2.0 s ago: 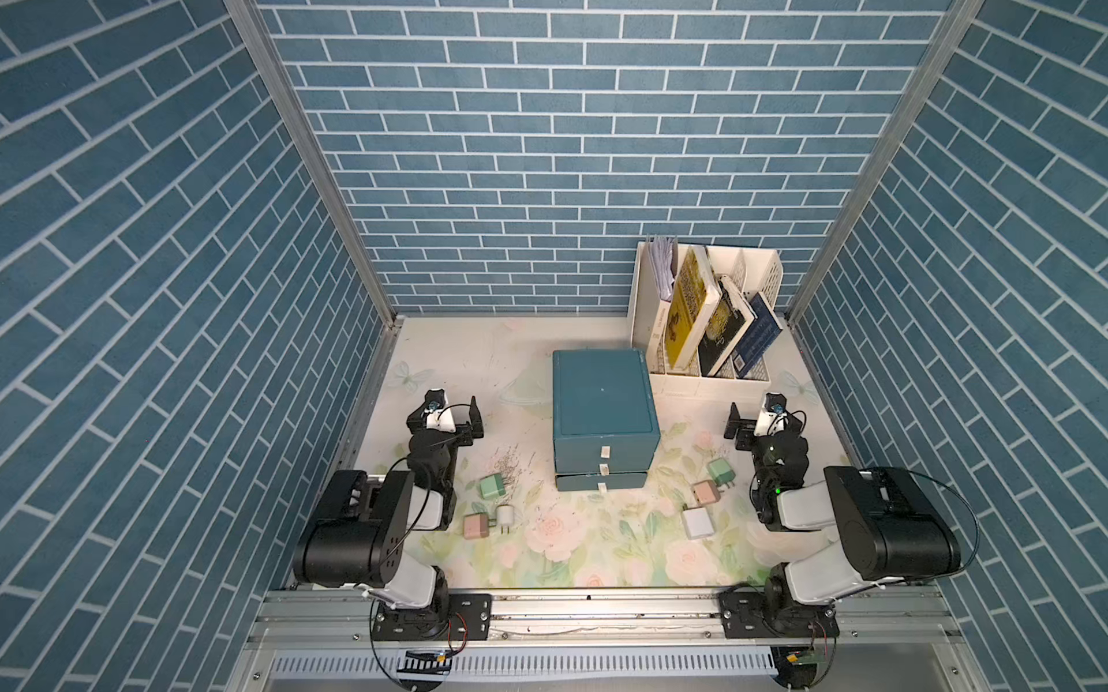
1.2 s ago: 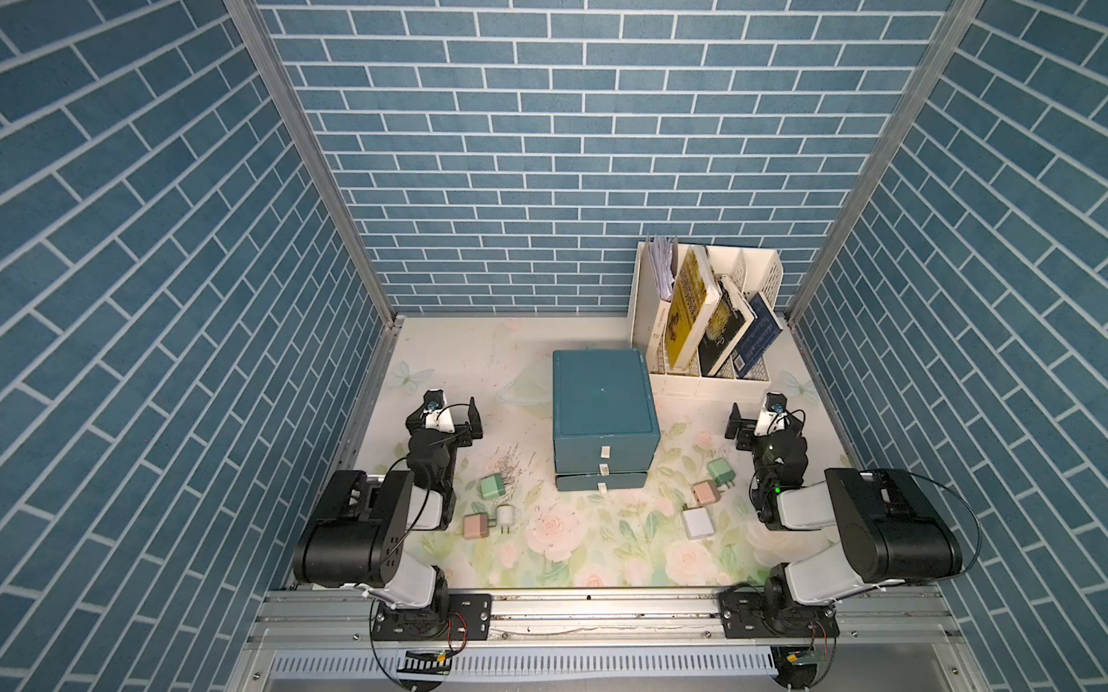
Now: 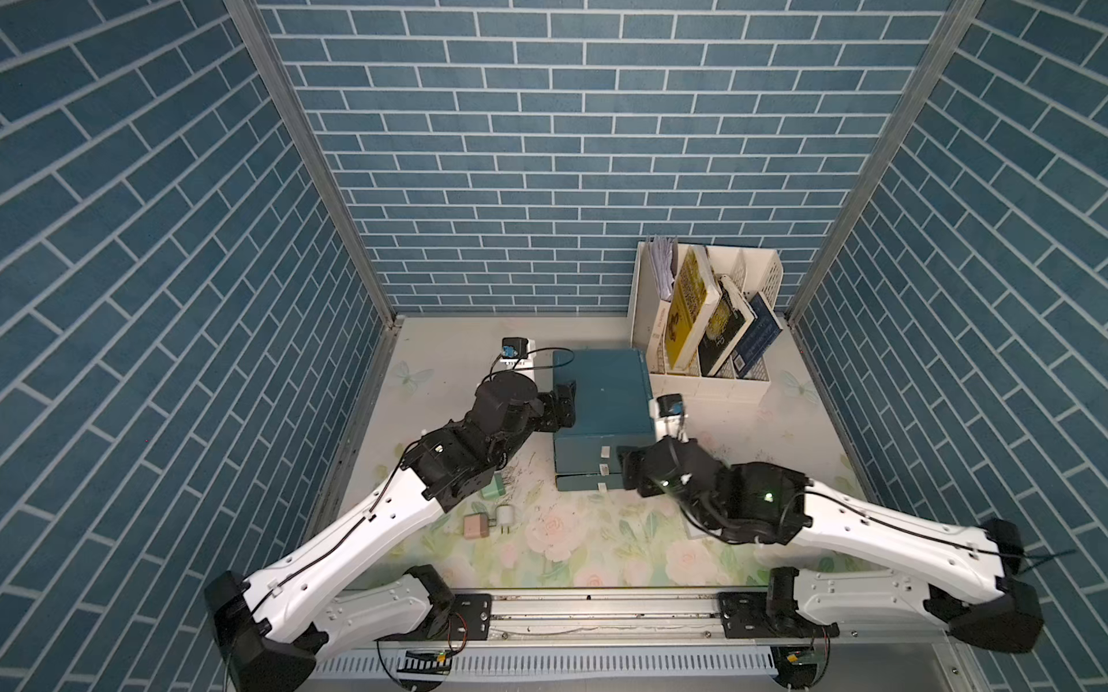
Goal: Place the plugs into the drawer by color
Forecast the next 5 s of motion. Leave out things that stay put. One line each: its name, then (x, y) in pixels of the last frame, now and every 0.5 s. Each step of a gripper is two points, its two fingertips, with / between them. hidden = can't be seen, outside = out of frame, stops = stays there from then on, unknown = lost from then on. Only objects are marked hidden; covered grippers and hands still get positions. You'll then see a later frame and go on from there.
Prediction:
teal drawer with pull tab: (606, 436) (611, 431) (608, 426) (602, 431) (602, 448) (606, 456) stops
left gripper: (559, 384)/(575, 381) (561, 398)/(576, 398) (561, 401)/(576, 403) (560, 399)/(575, 401) (555, 395)/(569, 397) (554, 395)/(568, 396) (554, 396)/(568, 398) (545, 368)/(564, 367) (535, 401)/(552, 401) (537, 408)/(556, 408) (540, 408)/(559, 410)
right gripper: (618, 448)/(630, 446) (601, 445)/(613, 443) (599, 441)/(608, 439) (596, 449)/(603, 447) (597, 477)/(605, 475) (604, 488)/(612, 486) (601, 498)/(615, 493) (667, 474)/(689, 464) (725, 457)/(748, 457) (713, 464)/(734, 469) (710, 468)/(731, 472)

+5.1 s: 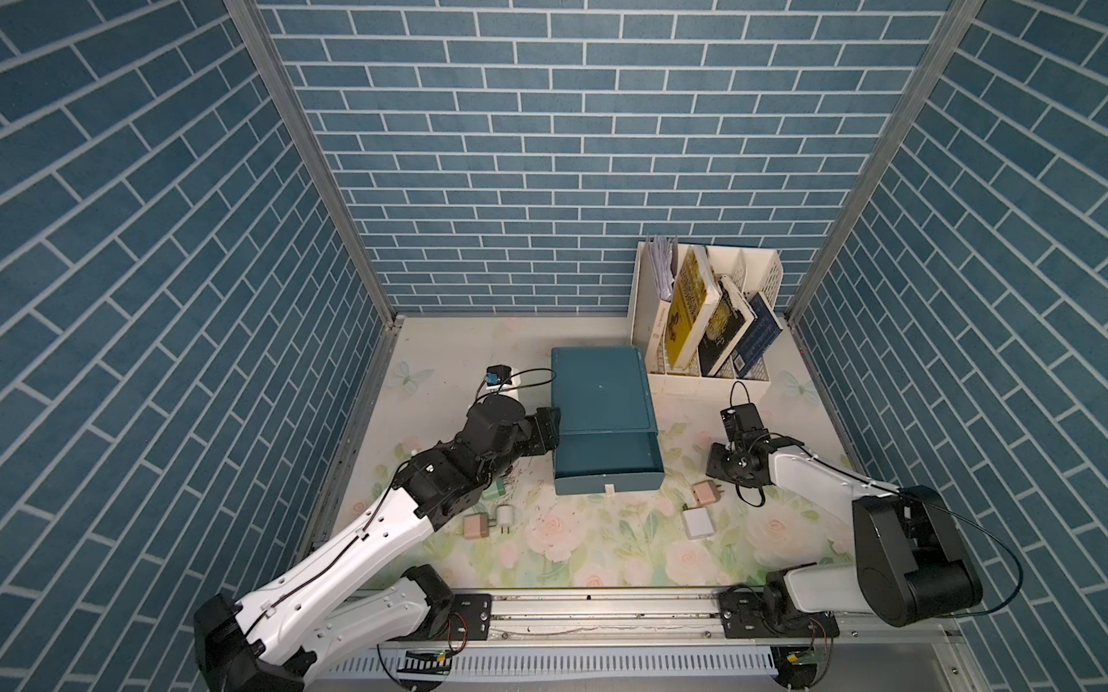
green plug: hidden hidden (651, 415) hidden (615, 467) stops
green plug: (492, 486) (492, 486) (492, 486) (492, 486) (492, 486) (492, 486) hidden hidden hidden hidden (585, 429)
left gripper: (540, 408)/(559, 410) (540, 408)/(559, 410) (540, 408)/(559, 410) (535, 408)/(554, 409) (510, 417)/(531, 413) (490, 459)/(518, 457) (483, 484)/(514, 480) (483, 488)/(510, 483) (485, 480)/(508, 473) (487, 431)/(509, 426) (585, 419)/(594, 438)
right gripper: (710, 469)/(731, 472) (695, 448)/(717, 449) (633, 419)/(656, 413) (615, 447)/(634, 444) (618, 437)/(644, 436) (653, 436)/(677, 434) (663, 437)/(689, 436) stops

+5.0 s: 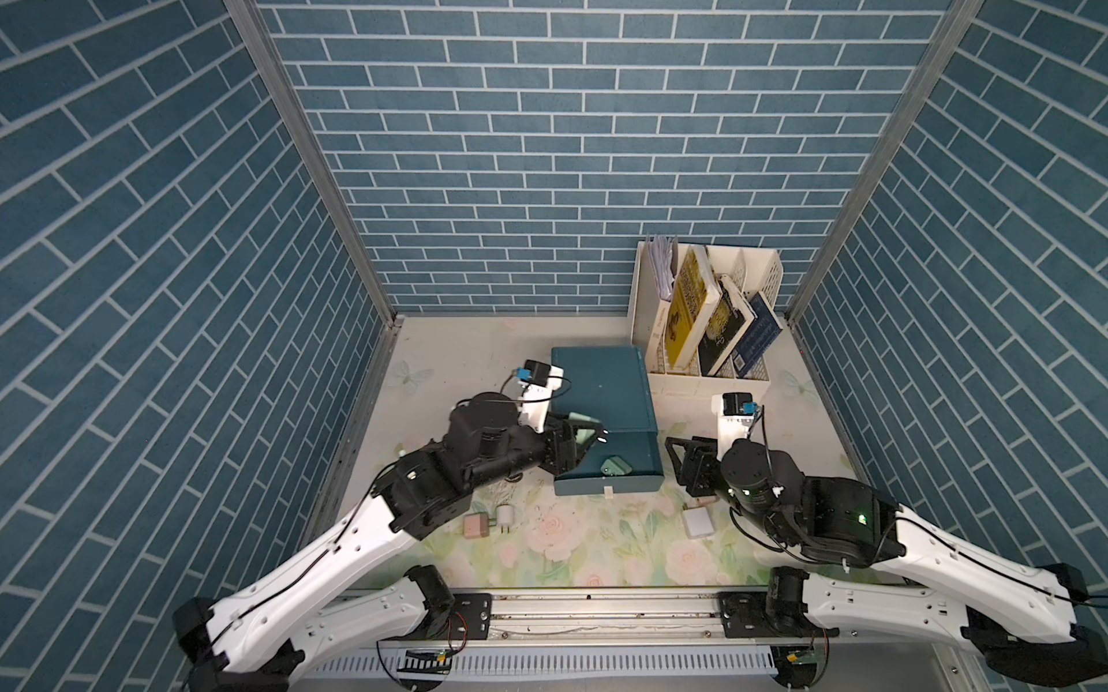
teal drawer with pull tab: (608, 460) (608, 460) (608, 458) (608, 456) (607, 449) (605, 435) stops
green plug: (585, 429) hidden hidden hidden (575, 457) hidden hidden hidden hidden hidden hidden
left gripper: (585, 419)/(594, 438) (599, 441)/(611, 448) (584, 427)/(598, 431) (570, 412)/(585, 415) (561, 404)/(576, 405) (561, 405)/(576, 406) (561, 405)/(576, 407) (554, 403)/(571, 403) (554, 407)/(571, 407) stops
right gripper: (667, 438)/(694, 438) (648, 464)/(675, 453) (629, 472)/(652, 465) (610, 481)/(629, 476) (598, 477)/(613, 474) (594, 453)/(610, 451) (583, 481)/(604, 481) (613, 493)/(639, 491) (609, 474)/(630, 474) (601, 469)/(615, 471) (599, 467)/(608, 467)

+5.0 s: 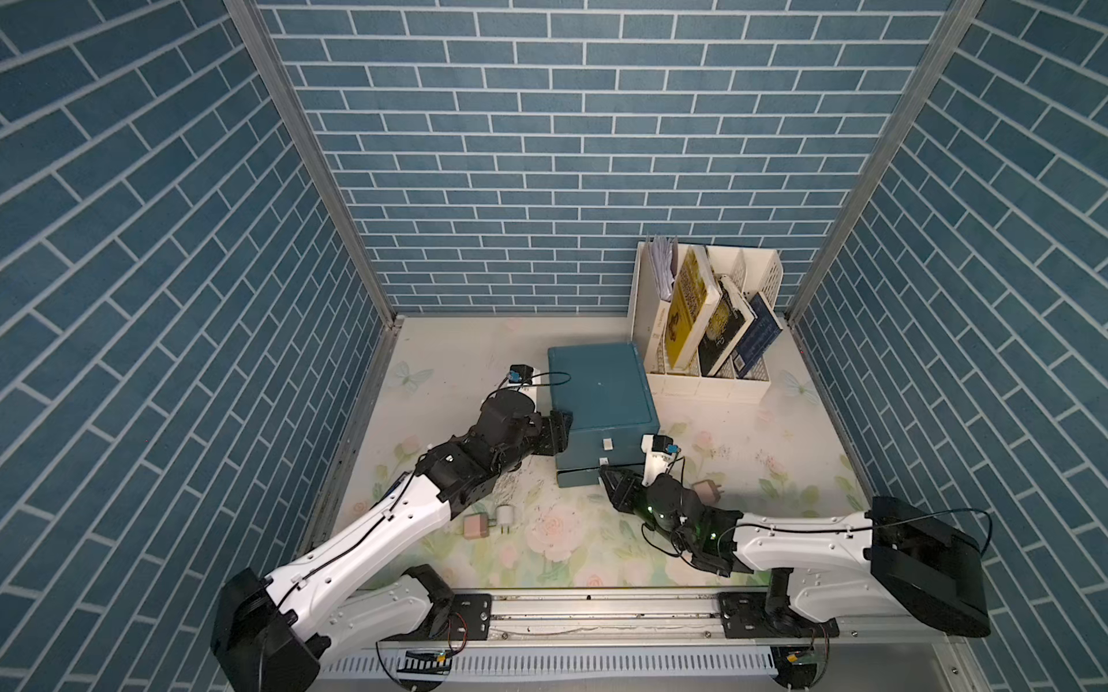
teal drawer with pull tab: (604, 448) (604, 448) (604, 448) (604, 448) (604, 447) (601, 457) (600, 466) (601, 472) stops
right gripper: (599, 467)/(608, 467) (599, 483)/(606, 482) (598, 484)/(606, 483) (599, 468)/(609, 468) (600, 463)/(608, 463) (598, 480)/(605, 479) (616, 487)/(625, 483) (647, 482)/(661, 476) (678, 477)/(696, 469) (683, 490)/(704, 483) (681, 507)/(705, 502)

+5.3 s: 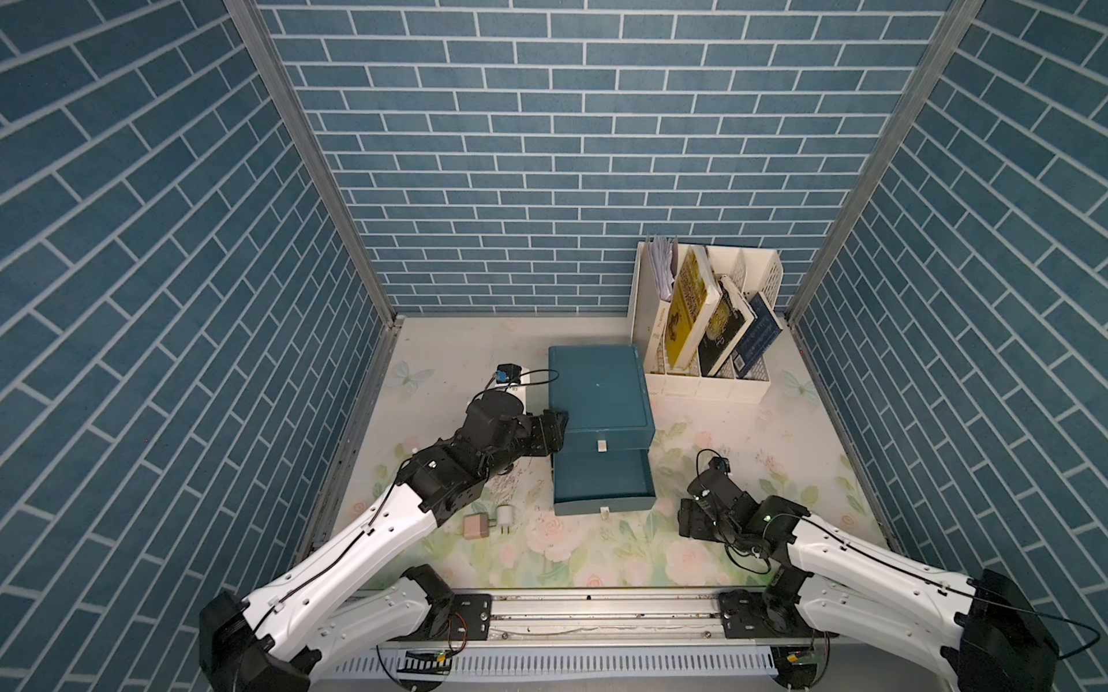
left gripper: (549, 412)/(568, 412) (549, 417)/(568, 417) (549, 417)/(568, 417) (549, 417)/(568, 417) (546, 415)/(565, 415) (541, 411)/(561, 411) (531, 420)/(553, 420) (503, 476)/(529, 476) (493, 503)/(518, 503) (494, 512)/(517, 512) (499, 498)/(519, 498)
right gripper: (680, 517)/(706, 514) (679, 526)/(712, 519) (684, 526)/(712, 519) (639, 488)/(663, 483) (611, 483)/(638, 478) (611, 476)/(639, 473) (616, 469)/(645, 468) (642, 464)/(669, 462) (655, 463)/(681, 462) stops

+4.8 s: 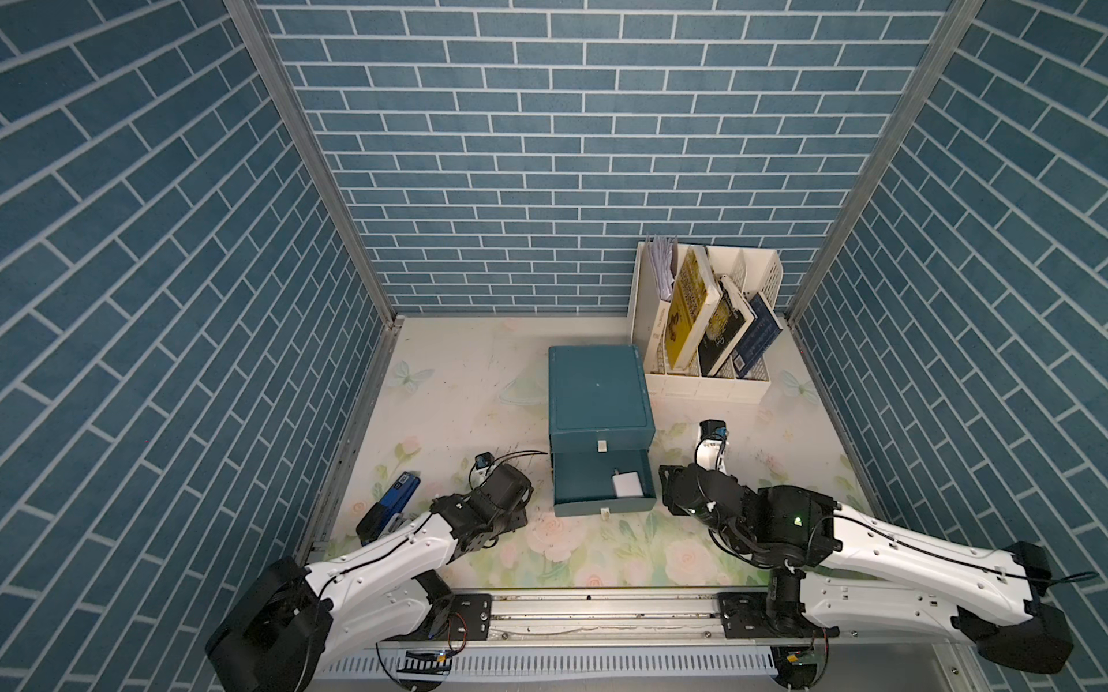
teal drawer with pull tab: (602, 479) (602, 479) (602, 479) (602, 479) (602, 479) (601, 479) (601, 477) (601, 466) (600, 453) stops
square white plug: (627, 484) (627, 484) (627, 484) (627, 484) (626, 484) (625, 484) (625, 482) (623, 468) (621, 455) hidden hidden
small white plug: hidden hidden hidden (578, 452) hidden (598, 484) (602, 482) (599, 468) (597, 455) hidden hidden
left gripper: (495, 517)/(516, 517) (512, 464)/(532, 464) (564, 388)/(580, 388) (579, 449)/(592, 454) (577, 450)/(593, 448) (573, 406)/(591, 401) (553, 397)/(567, 400) stops
right gripper: (660, 467)/(686, 465) (669, 454)/(695, 453) (691, 394)/(715, 393) (684, 416)/(712, 419) (634, 464)/(663, 464) (601, 512)/(626, 512) (596, 516)/(611, 513) (596, 493)/(609, 491) (596, 470)/(609, 470) (597, 459)/(609, 462) (597, 458)/(609, 462)

